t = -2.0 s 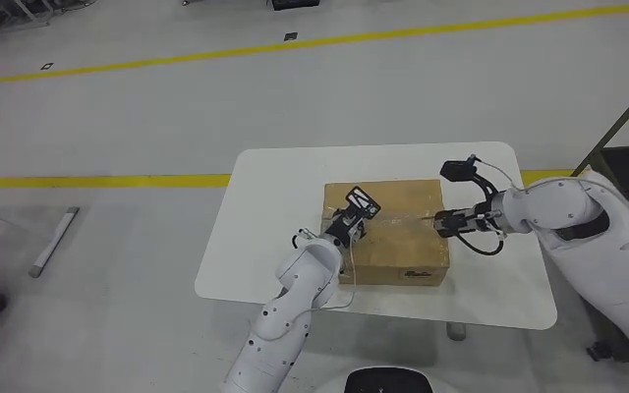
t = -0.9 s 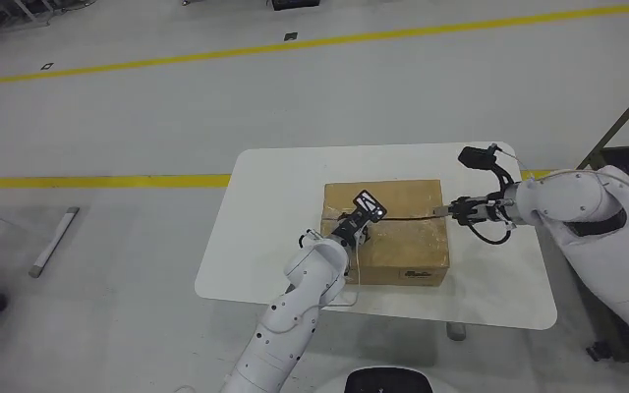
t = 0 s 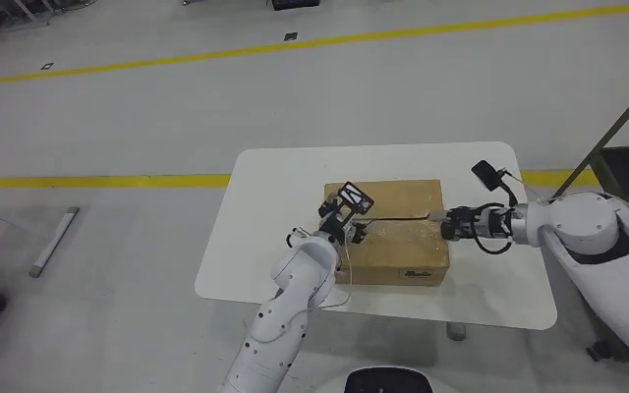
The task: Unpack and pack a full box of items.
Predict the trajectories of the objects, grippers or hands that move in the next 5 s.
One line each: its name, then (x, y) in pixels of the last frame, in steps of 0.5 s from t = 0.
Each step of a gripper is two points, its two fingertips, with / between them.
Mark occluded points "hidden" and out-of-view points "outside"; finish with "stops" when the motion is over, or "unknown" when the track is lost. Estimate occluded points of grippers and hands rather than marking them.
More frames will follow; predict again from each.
robot's left gripper: (331, 190)/(375, 227) (315, 190)/(362, 223) (307, 190)/(355, 221) (303, 191)/(351, 222) (301, 191)/(350, 222) (289, 191)/(339, 220) stops
robot's right gripper: (426, 214)/(443, 229) (422, 223)/(442, 232) (406, 233)/(425, 240) (408, 234)/(408, 234) (415, 208)/(416, 208) (405, 238)/(406, 239) (418, 233)/(418, 233) (415, 219)/(415, 219) (409, 239)/(410, 239) (425, 215)/(426, 216) (440, 209)/(444, 215)

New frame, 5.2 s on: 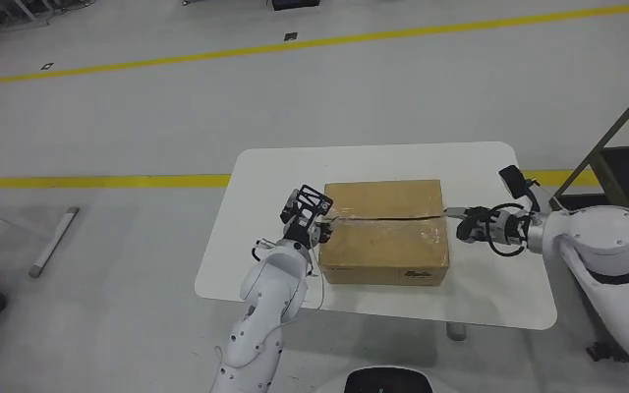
clear tape strip: (383, 223) (383, 224) (380, 223) (378, 220) (377, 218) (376, 216) (376, 215) (376, 214) (376, 212) (374, 210) (371, 207)
robot's left gripper: (290, 193)/(340, 222) (288, 192)/(339, 220) (287, 191)/(338, 219) (285, 190)/(336, 218) (286, 189)/(336, 217) (285, 189)/(336, 217) (282, 189)/(333, 217) (283, 189)/(335, 217) (278, 188)/(330, 214) stops
robot's right gripper: (443, 208)/(459, 229) (422, 225)/(442, 236) (407, 228)/(429, 237) (392, 204)/(419, 220) (394, 204)/(409, 216) (391, 202)/(400, 210) (394, 197)/(395, 198) (401, 195)/(412, 210) (396, 189)/(418, 222) (376, 187)/(401, 221) (361, 194)/(383, 215)

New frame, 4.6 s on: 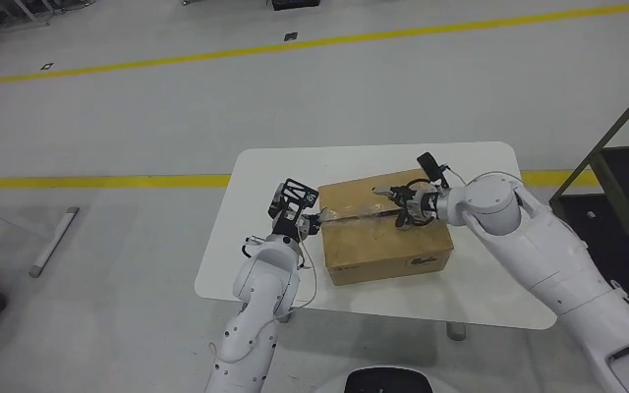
robot's left gripper: (276, 187)/(329, 213) (276, 187)/(329, 212) (277, 186)/(330, 212) (279, 188)/(331, 214) (286, 191)/(337, 219) (296, 192)/(329, 210) (335, 203)/(335, 203) (347, 206)/(347, 206) (338, 204)/(339, 204) (346, 207)/(347, 208) (344, 208)/(344, 208)
robot's right gripper: (372, 186)/(398, 220) (362, 198)/(378, 213) (370, 200)/(370, 200) (389, 186)/(390, 186) (407, 169)/(407, 170) (414, 180)/(414, 180) (419, 184)/(419, 185) stops

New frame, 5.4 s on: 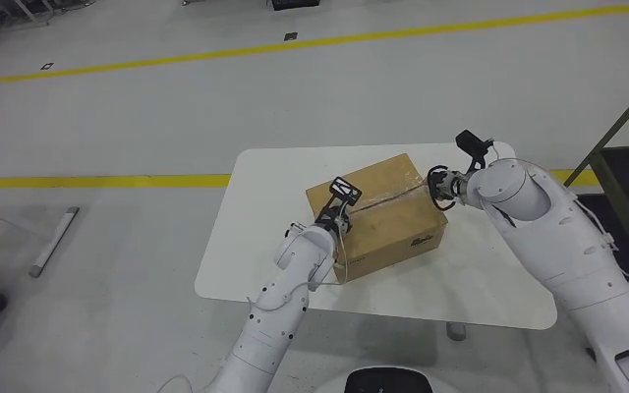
robot's left gripper: (344, 209)/(345, 209) (330, 196)/(359, 216) (309, 186)/(358, 215) (264, 194)/(319, 217) (237, 198)/(295, 214) stops
robot's right gripper: (420, 179)/(434, 188) (432, 163)/(444, 176) (444, 158)/(444, 158) (425, 165)/(425, 165) (379, 185)/(380, 185) (349, 199)/(349, 199) (367, 203)/(367, 203) (394, 191)/(395, 191) (336, 200)/(337, 199) (365, 194)/(365, 194) (407, 179)/(408, 179)

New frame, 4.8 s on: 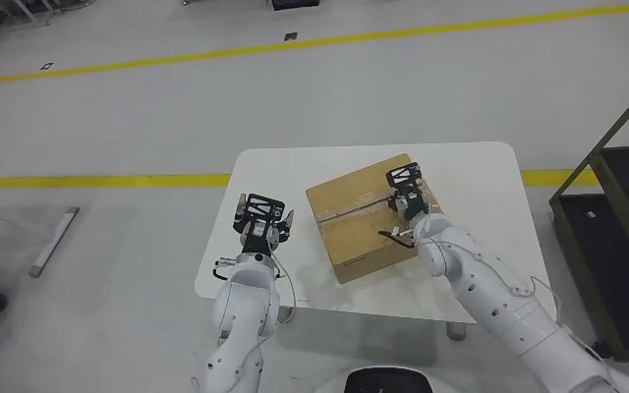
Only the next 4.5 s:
brown cardboard box: (375, 217) (375, 217) (375, 217) (377, 217) (382, 215) (371, 220) (352, 228) stops
clear tape strip: (371, 200) (371, 200) (371, 200) (372, 200) (377, 199) (368, 202) (353, 210) stops
robot's left gripper: (237, 198)/(295, 214) (237, 198)/(295, 214) (237, 198)/(295, 214) (237, 198)/(295, 214) (237, 198)/(295, 214) (237, 198)/(295, 214) (241, 196)/(299, 215) (263, 207)/(322, 235) (265, 214)/(323, 243) (248, 231)/(308, 247)
robot's right gripper: (392, 184)/(392, 184) (430, 168)/(430, 168) (336, 195)/(337, 195) (383, 187)/(384, 187) (445, 168)/(445, 168) (436, 208)/(437, 208) (428, 206)/(429, 206) (517, 216)/(518, 216) (515, 225)/(516, 225) (531, 246)/(532, 246)

